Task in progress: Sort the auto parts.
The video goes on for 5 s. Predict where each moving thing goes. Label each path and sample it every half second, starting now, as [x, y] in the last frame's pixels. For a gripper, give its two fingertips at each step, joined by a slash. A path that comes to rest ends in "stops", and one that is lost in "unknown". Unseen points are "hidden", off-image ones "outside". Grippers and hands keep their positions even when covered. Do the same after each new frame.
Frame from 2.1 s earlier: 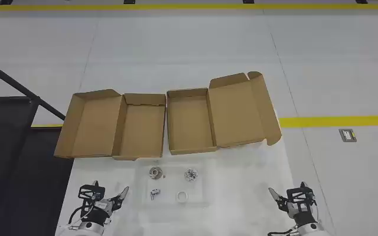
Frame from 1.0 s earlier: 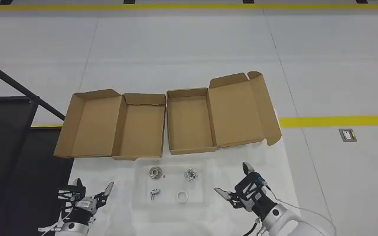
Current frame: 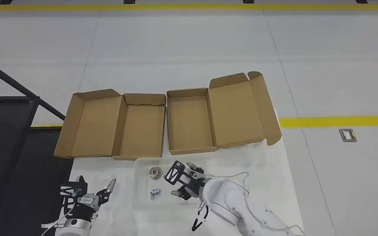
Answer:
robot's right gripper: [172, 195]/[192, 163] [176, 190]/[195, 161] [178, 190]/[197, 163] [184, 178]/[193, 167] [166, 162]/[175, 149] [167, 156]/[177, 143] [166, 127]/[178, 121] [178, 121]/[190, 117] [178, 121]/[189, 117] [166, 129]/[177, 125] [181, 126]/[192, 124]

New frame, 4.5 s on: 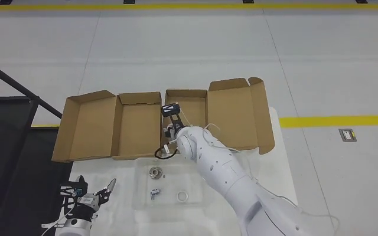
robot's right gripper: [166, 129]/[177, 125] [181, 126]/[192, 124] [179, 129]/[205, 124] [163, 122]/[192, 112] [155, 150]/[182, 126] [174, 177]/[199, 147] [171, 190]/[195, 162] [168, 195]/[196, 174] [169, 199]/[198, 180] [171, 198]/[194, 187] [172, 198]/[195, 188]

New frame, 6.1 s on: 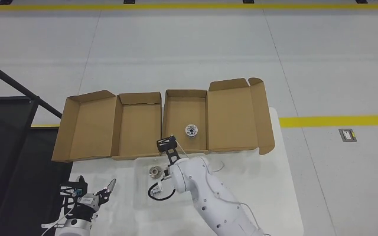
robot's left gripper: [81, 177]/[119, 180] [81, 177]/[119, 180] [81, 177]/[119, 180] [81, 177]/[119, 180] [81, 177]/[119, 180] [78, 174]/[117, 179] [74, 164]/[113, 176] [98, 149]/[130, 172] [105, 151]/[136, 176] [123, 145]/[140, 179] [141, 146]/[153, 181]
robot's right gripper: [168, 169]/[179, 166] [165, 162]/[175, 158] [160, 138]/[171, 137] [168, 137]/[181, 138] [165, 133]/[185, 136] [149, 125]/[174, 128] [144, 130]/[168, 127] [158, 152]/[189, 141] [171, 148]/[197, 136] [207, 180]/[221, 152] [215, 192]/[227, 164]

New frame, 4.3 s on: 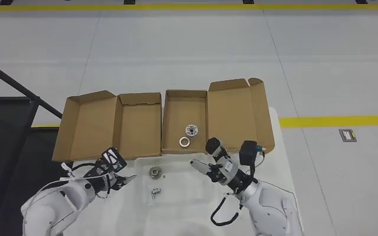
robot's left gripper: [115, 148]/[138, 180] [142, 146]/[154, 181] [143, 147]/[155, 183] [152, 151]/[157, 187] [152, 160]/[153, 196] [152, 167]/[154, 198] [151, 163]/[155, 186] [153, 162]/[157, 183] [153, 165]/[156, 181] [154, 167]/[157, 179] [157, 169]/[159, 174]
robot's right gripper: [191, 163]/[210, 139] [215, 192]/[227, 164] stops

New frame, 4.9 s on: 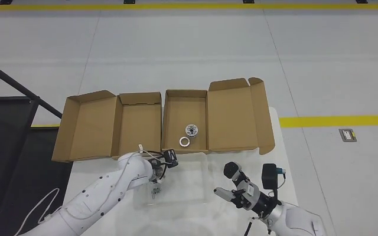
flanged metal hub: [157, 171] [141, 161] [124, 151] [108, 141] [128, 130] [141, 126] [142, 132] stops
robot's left gripper: [156, 169]/[157, 173] [153, 164]/[155, 168] [112, 143]/[116, 146] [107, 137]/[111, 140] [133, 121]/[136, 124] [140, 124]/[143, 127] [131, 115]/[145, 138] [132, 111]/[140, 140] [153, 148]/[153, 188] [156, 157]/[155, 198] [157, 166]/[161, 205]

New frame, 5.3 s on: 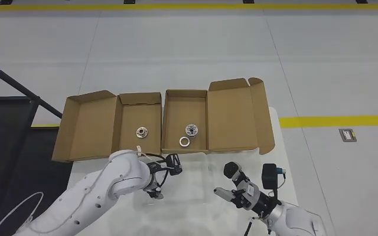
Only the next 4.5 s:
small metal elbow fitting: [155, 192] hidden hidden hidden hidden hidden hidden hidden [123, 139] [131, 135]
robot's left gripper: [154, 164]/[162, 201] [154, 167]/[162, 202] [150, 169]/[160, 201] [154, 175]/[160, 197] [156, 179]/[161, 196] [159, 187]/[159, 189] [151, 165]/[151, 166] [126, 150]/[126, 151] [123, 135]/[124, 136] [135, 130]/[136, 131]

